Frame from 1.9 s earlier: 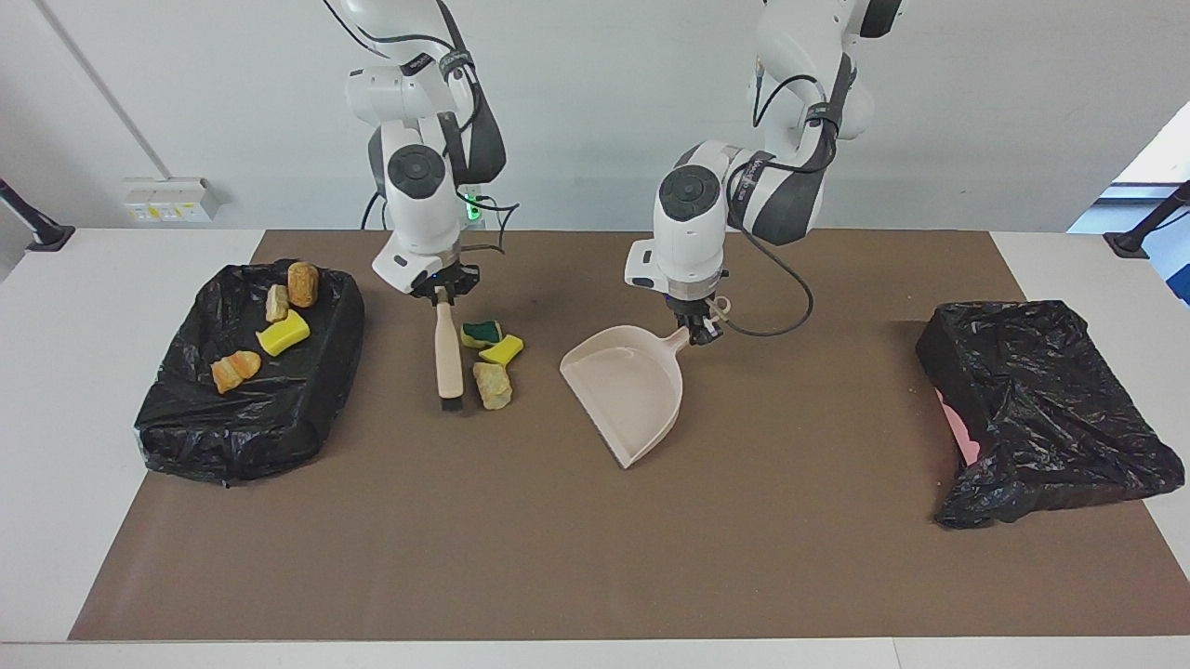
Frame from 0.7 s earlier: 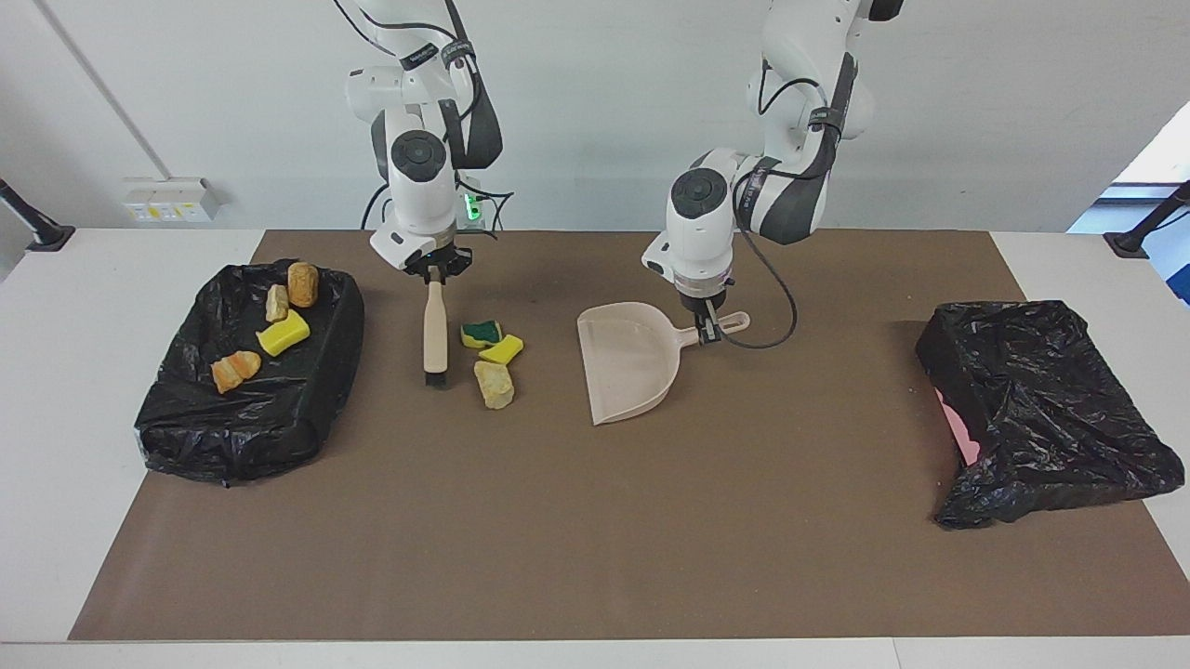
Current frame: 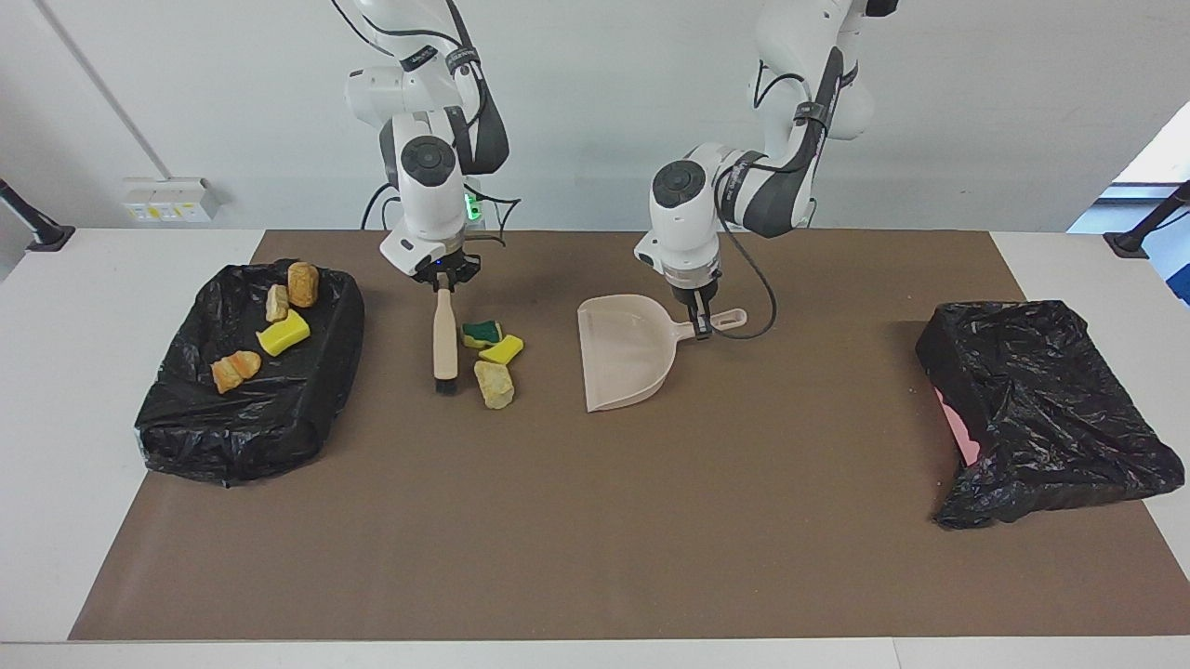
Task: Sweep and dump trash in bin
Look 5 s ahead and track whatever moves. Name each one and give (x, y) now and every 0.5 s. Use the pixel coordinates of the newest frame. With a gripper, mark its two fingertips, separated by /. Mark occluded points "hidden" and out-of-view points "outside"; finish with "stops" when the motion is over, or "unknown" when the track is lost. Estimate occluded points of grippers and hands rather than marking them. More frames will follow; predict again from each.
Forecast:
beige hand brush: (444, 334) (498, 340) (502, 351) (504, 361) (514, 352) (535, 312) (555, 273) (569, 264) (581, 264) (587, 267) (589, 268)
beige dustpan: (638, 347) (638, 344) (637, 346) (636, 348) (641, 353) (653, 362) (666, 371) (727, 375) (785, 367) (947, 351) (1070, 344)
green and yellow sponge piece: (480, 334) (522, 338) (556, 335) (590, 331) (616, 332) (630, 340) (645, 348) (703, 351) (758, 345) (910, 332) (1029, 327)
yellow sponge piece: (502, 349) (537, 355) (569, 354) (601, 354) (629, 354) (652, 356) (676, 358) (738, 362) (796, 354) (951, 334) (1073, 323)
bread piece: (493, 385) (526, 390) (543, 390) (558, 390) (583, 389) (622, 387) (660, 385) (725, 388) (784, 381) (952, 362) (1081, 352)
robot's left gripper: (698, 321)/(701, 335) (698, 322)/(701, 335) (698, 322)/(702, 335) (698, 322)/(702, 335) (697, 322)/(703, 334) (703, 325)/(709, 337) (732, 336)/(739, 350) (815, 340)/(823, 354) (933, 319)/(946, 333) (1051, 290)/(1070, 301) (1174, 278)/outside
robot's right gripper: (449, 294)/(462, 293) (533, 289)/(546, 286) (557, 267)/(569, 262) (470, 309)/(483, 305) (541, 302)/(552, 297) (540, 272)/(553, 269) (546, 221)/(559, 220) (564, 222)/(576, 221) (575, 233)/(588, 233) (583, 237)/(594, 237) (571, 239)/(613, 238)

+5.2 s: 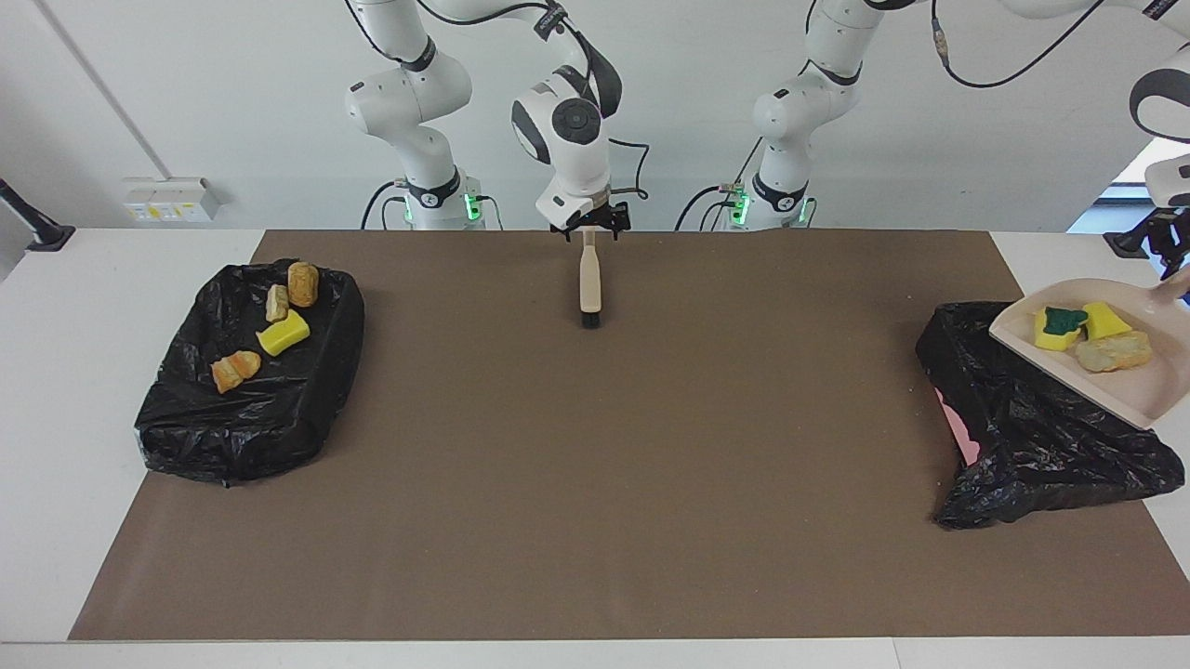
beige dustpan: (1101, 344) (1134, 342) (1133, 328) (1129, 315) (1109, 312) (1022, 347) (956, 370) (837, 406) (749, 425) (677, 436) (605, 446)
green and yellow sponge piece: (1060, 327) (1092, 325) (1043, 329) (991, 340) (991, 340) hidden hidden (991, 340) stops
yellow sponge piece: (1104, 322) (1135, 318) (1091, 327) (1050, 340) (1052, 338) hidden (1052, 338) stops
bread piece: (1114, 351) (1133, 353) (1068, 363) (1008, 379) (1008, 379) hidden hidden (1008, 379) stops
robot's left gripper: outside outside outside outside outside (1040, 282)/(1061, 292) (890, 323)/(910, 330) (748, 344)/(767, 346) (641, 354)/(659, 355) (592, 380)/(609, 380) (585, 383)/(603, 383)
robot's right gripper: (564, 248)/(609, 248) (485, 277)/(537, 283) (328, 250)/(391, 255) (274, 251)/(342, 255) (259, 248)/(325, 254) stops

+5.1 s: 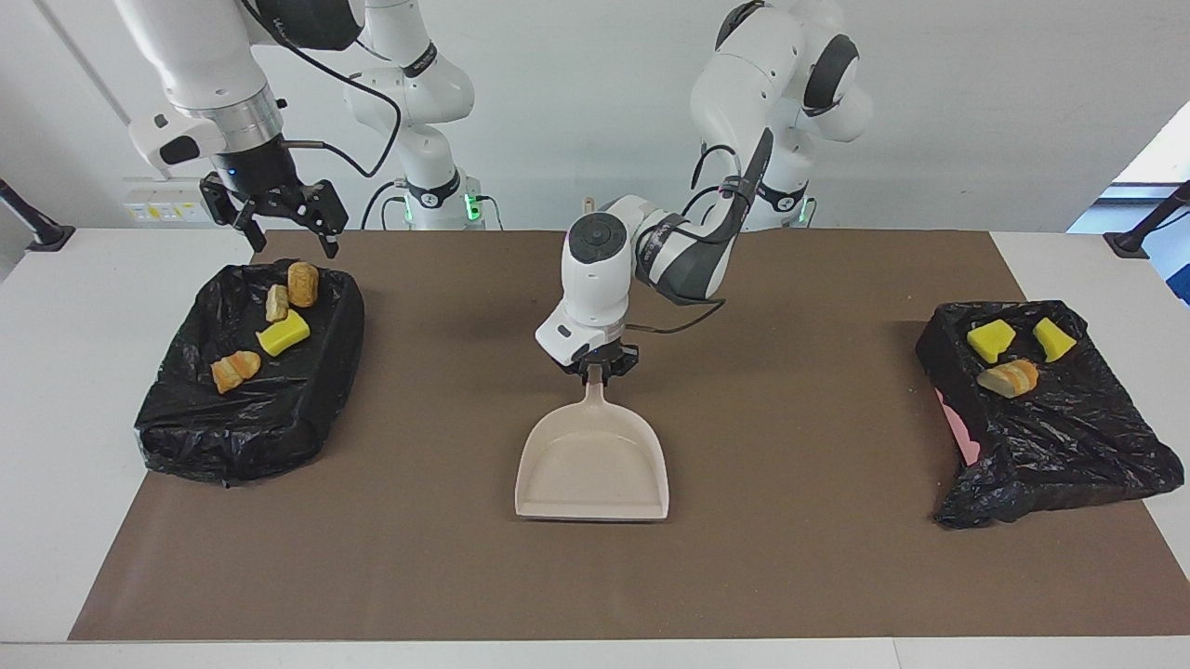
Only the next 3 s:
robot's left gripper: (584, 382)/(604, 383) (579, 368)/(632, 370) (705, 306)/(765, 312) (832, 238)/(898, 243) (888, 192)/(959, 198) (900, 195)/(972, 201) (903, 193)/(974, 199)

